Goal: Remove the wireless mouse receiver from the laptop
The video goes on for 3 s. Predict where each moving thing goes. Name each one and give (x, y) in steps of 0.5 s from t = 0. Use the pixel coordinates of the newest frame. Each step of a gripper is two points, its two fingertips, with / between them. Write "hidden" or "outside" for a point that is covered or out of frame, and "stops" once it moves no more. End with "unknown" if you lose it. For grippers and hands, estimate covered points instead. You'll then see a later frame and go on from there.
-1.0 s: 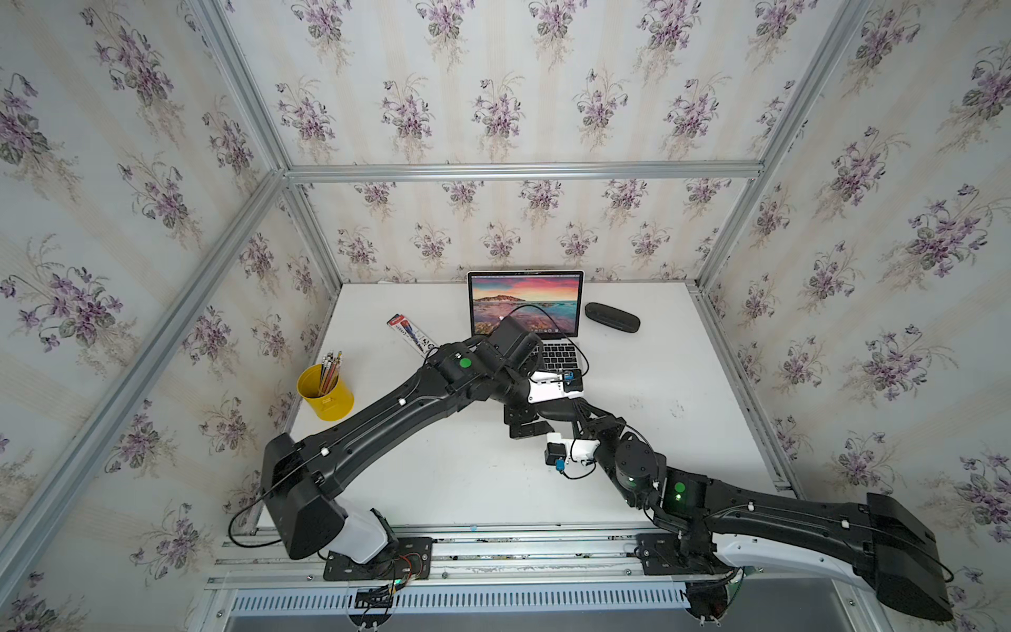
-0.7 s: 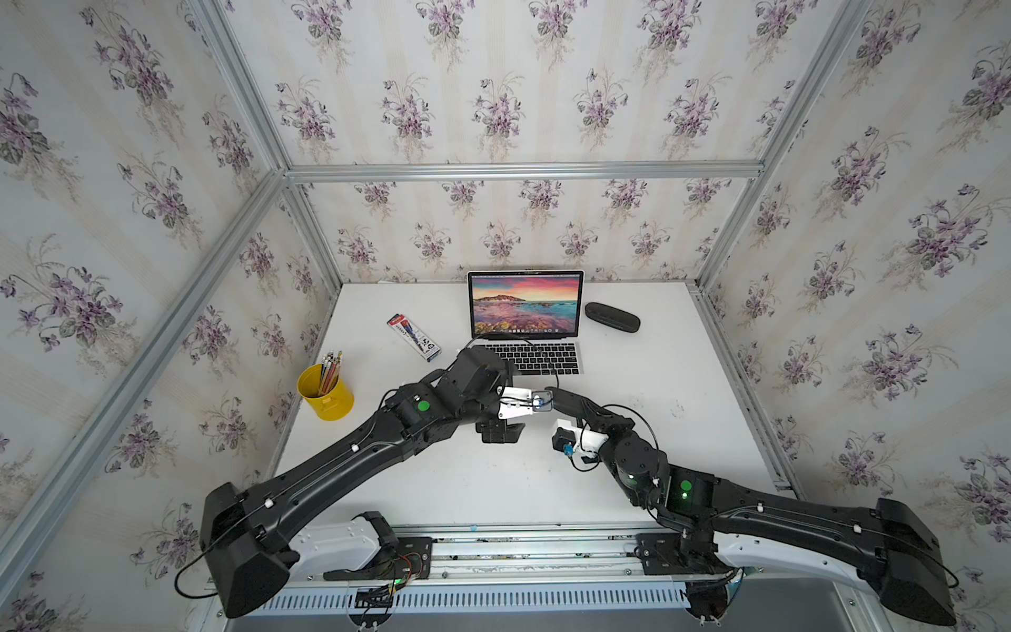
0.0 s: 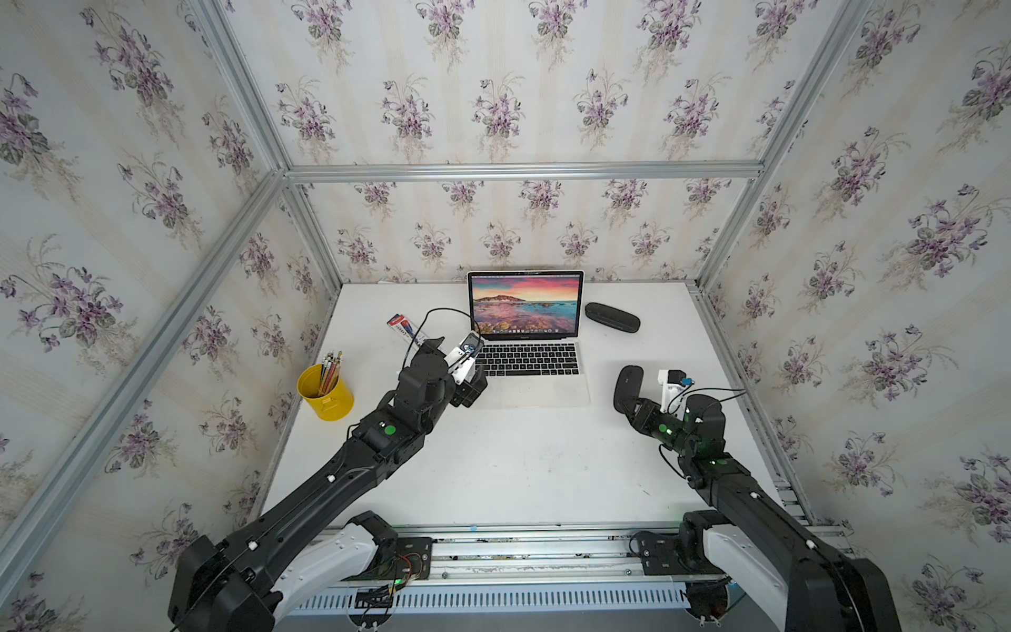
robot's left gripper: (445, 340)/(481, 366) (432, 358)/(470, 379) (432, 365)/(470, 385) (433, 367)/(471, 387) (429, 371)/(466, 389) (378, 358)/(419, 364) (390, 379)/(426, 383)
robot's right gripper: (619, 399)/(625, 401) (613, 402)/(617, 407) (610, 407)/(615, 412) (611, 403)/(623, 414) (628, 395)/(657, 414) (657, 382)/(696, 393) (649, 358)/(688, 364)

